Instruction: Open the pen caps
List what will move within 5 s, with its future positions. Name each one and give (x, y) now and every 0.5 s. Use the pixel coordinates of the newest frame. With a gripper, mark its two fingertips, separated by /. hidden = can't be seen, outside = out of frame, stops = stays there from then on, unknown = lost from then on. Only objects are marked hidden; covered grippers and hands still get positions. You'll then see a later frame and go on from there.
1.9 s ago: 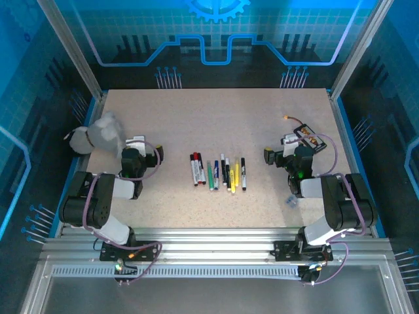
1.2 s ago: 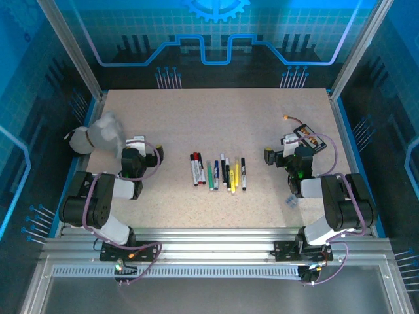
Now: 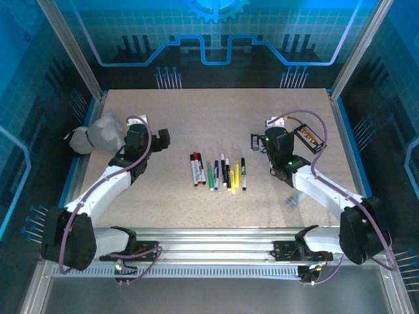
robot's left gripper: (138, 136)/(161, 132) (148, 143)/(171, 139) (158, 157)/(181, 154) (171, 162)/(192, 162) (177, 161)/(193, 162) (179, 163)/(193, 162) (181, 163)/(194, 161) (184, 161)/(196, 159) (184, 161)/(196, 159) (183, 163)/(193, 161) (184, 162)/(192, 161)
robot's right gripper: (259, 134)/(283, 133) (232, 157)/(253, 153) (230, 163)/(246, 161) (230, 165)/(243, 163) (232, 165)/(242, 164) (234, 167)/(241, 166) (234, 167)/(241, 167) (233, 169)/(240, 168) (233, 171)/(239, 170) stops

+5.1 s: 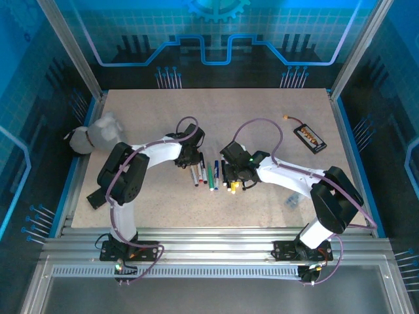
white marker with black end: (194, 172) (191, 167) (193, 161) (198, 156) (201, 155) (203, 156) (205, 156) (204, 157) (209, 172) (245, 150) (269, 131)
robot's left gripper: (184, 162)/(192, 161) (186, 157)/(189, 157) (189, 150)/(190, 149) (196, 139)/(196, 139) (199, 140)/(199, 140) (196, 140)/(203, 138) (196, 141)/(203, 139) (199, 140)/(202, 139) (201, 131)/(203, 130) (184, 117)/(186, 116) (156, 133)/(158, 132)
robot's right gripper: (232, 173)/(238, 173) (230, 175)/(236, 174) (218, 172)/(224, 171) (203, 159)/(217, 158) (197, 159)/(205, 158) (203, 158)/(204, 158) (203, 159)/(204, 159) (202, 160)/(203, 160) (206, 177)/(208, 177) (243, 150)/(245, 150) (269, 138)/(271, 138)

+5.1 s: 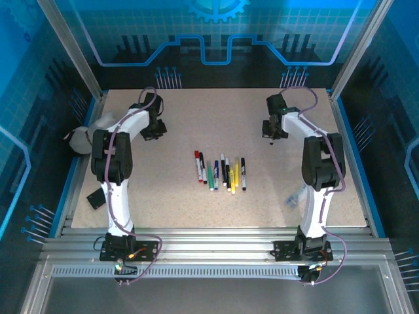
white marker with black end: (272, 130) (276, 133) (277, 135) stops
white marker with red end: (199, 168) (199, 168) (199, 168) (199, 168) (199, 168) (199, 168) (199, 168) (199, 168) (198, 168) (198, 167) (198, 158)
red marker cap: (197, 154) (197, 154) (197, 154) (197, 154) (197, 154) (197, 154) (197, 154) (197, 154) (196, 154) (196, 154) (196, 144)
robot's left gripper: (154, 136)/(156, 136) (153, 136)/(155, 135) (150, 137)/(157, 135) (150, 134)/(159, 131) (183, 145)/(192, 143) (193, 156)/(200, 155) (193, 156)/(200, 154) (192, 156)/(199, 154) (193, 155)/(198, 154) (193, 154)/(196, 154) (194, 143)/(196, 142)
robot's right gripper: (271, 135)/(272, 135) (275, 138)/(276, 138) (275, 139)/(281, 140) (273, 133)/(282, 134) (249, 151)/(258, 152) (245, 158)/(253, 158) (245, 159)/(253, 159) (245, 160)/(253, 160) (244, 161)/(252, 161) (242, 162)/(249, 162) (221, 159)/(230, 160)

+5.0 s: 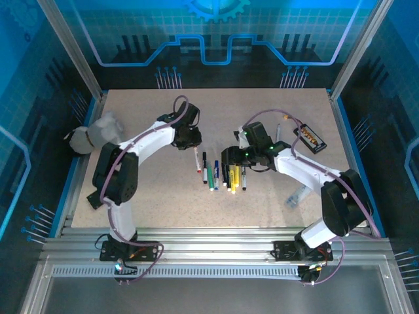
white marker with red end: (197, 158) (208, 160) (210, 160) (209, 161) (212, 165) (223, 171) (243, 156) (266, 132) (273, 136) (274, 138) (274, 139)
red marker cap: (195, 144) (206, 145) (208, 145) (207, 145) (204, 140) (193, 122) (181, 123) (167, 132) (162, 136) stops
robot's left gripper: (193, 144)/(195, 143) (206, 144)/(208, 143) (207, 144)/(209, 144) (206, 145)/(210, 144) (206, 145)/(209, 144) (189, 108)/(191, 107) (173, 126)/(176, 126) (164, 132)/(166, 132) (159, 136)/(162, 135) (157, 136)/(163, 135) (156, 134)/(163, 133)
robot's right gripper: (223, 159)/(232, 160) (208, 157)/(215, 159) (206, 163)/(206, 163) (205, 163)/(206, 164) (204, 164)/(206, 164) (210, 198)/(212, 198) (251, 142)/(253, 143) (265, 136)/(267, 136) (271, 139)/(274, 139) (272, 140)/(278, 140) (273, 139)/(279, 139)

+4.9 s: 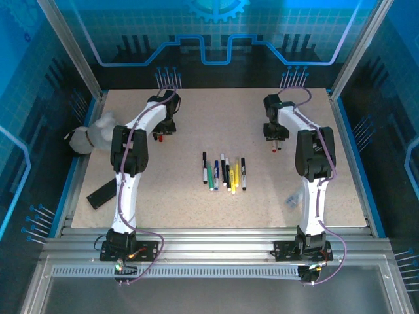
black and grey marker: (205, 169) (205, 169) (205, 169) (205, 169) (204, 169) (205, 167) (207, 158) (211, 155) stops
black marker cap: (204, 156) (204, 156) (204, 156) (204, 156) (204, 156) (204, 154) (206, 144) (209, 141) stops
robot's left gripper: (157, 135)/(163, 135) (169, 126)/(177, 125) (195, 148)/(202, 148) (200, 152)/(207, 152) (201, 155)/(206, 154) (203, 152)/(204, 152) (205, 142)/(206, 142) (211, 138)/(212, 138) (210, 137)/(211, 137) (207, 137)/(213, 136) (206, 140)/(212, 138)
robot's right gripper: (272, 140)/(278, 140) (255, 137)/(266, 136) (239, 166)/(249, 164) (239, 164)/(251, 163) (240, 164)/(250, 163) (235, 163)/(244, 163) (215, 159)/(225, 160) (206, 157)/(215, 158) (206, 157)/(211, 158) (208, 159)/(211, 160) (208, 160)/(210, 160)

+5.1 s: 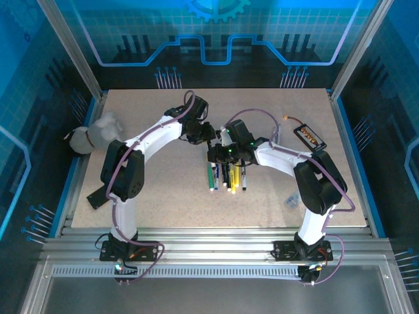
black and grey marker: (211, 154) (220, 162) (230, 173) (261, 138) (263, 135) (266, 139) (268, 142) stops
black marker cap: (209, 141) (204, 131) (198, 120) (179, 128) (171, 135) (168, 138) (166, 140) (165, 140) (166, 140) hidden (166, 140)
robot's left gripper: (206, 140)/(212, 138) (209, 138)/(212, 137) (197, 119)/(199, 118) (177, 127)/(179, 127) (168, 135)/(170, 135) (164, 138)/(169, 138) (163, 137)/(168, 137) (162, 131)/(167, 131) (175, 135)/(181, 134) (198, 155)/(204, 155) (206, 164)/(213, 164)
robot's right gripper: (207, 159)/(210, 159) (209, 161)/(211, 161) (227, 175)/(230, 175) (258, 145)/(261, 145) (261, 140)/(263, 140) (263, 144)/(267, 144) (265, 145)/(271, 145) (268, 145)/(274, 145) (251, 144)/(260, 144) (239, 171)/(251, 170) (238, 171)/(251, 170)

